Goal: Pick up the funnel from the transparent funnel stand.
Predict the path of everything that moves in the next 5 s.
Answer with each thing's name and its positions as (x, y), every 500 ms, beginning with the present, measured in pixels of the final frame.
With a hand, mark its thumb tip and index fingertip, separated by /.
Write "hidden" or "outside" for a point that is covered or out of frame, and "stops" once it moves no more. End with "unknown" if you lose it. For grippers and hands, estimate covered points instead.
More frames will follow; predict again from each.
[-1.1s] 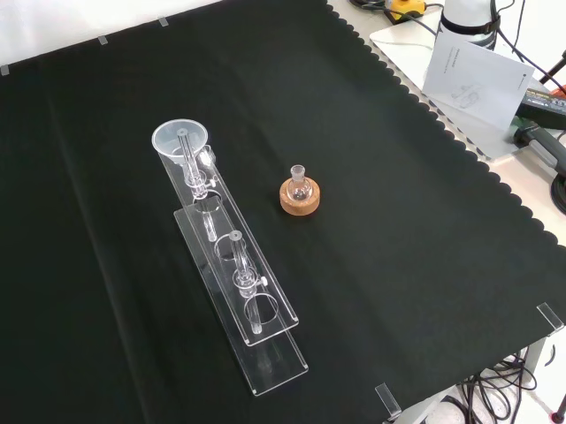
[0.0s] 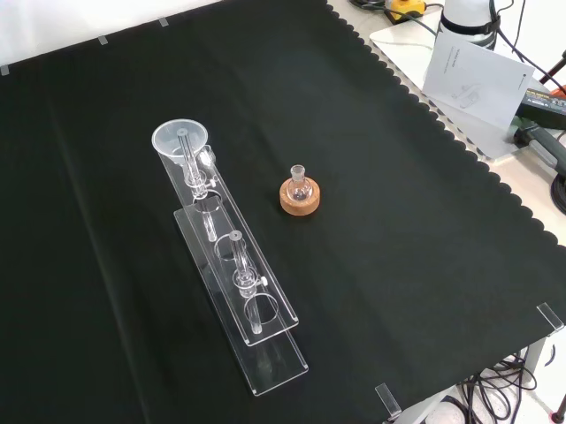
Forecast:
translucent plastic funnel: (180, 142) (180, 142) (180, 142) (180, 142) (180, 142) (180, 142) (180, 142) (180, 142) (180, 142) (181, 139) (181, 120)
white robot hand: outside outside (232, 18)/(165, 2) (224, 66)/(149, 54) (222, 95)/(143, 87) (221, 119)/(140, 115) (221, 143)/(137, 143) (219, 150)/(136, 151) (217, 156)/(135, 158) (215, 153)/(141, 154) (213, 139)/(140, 134)

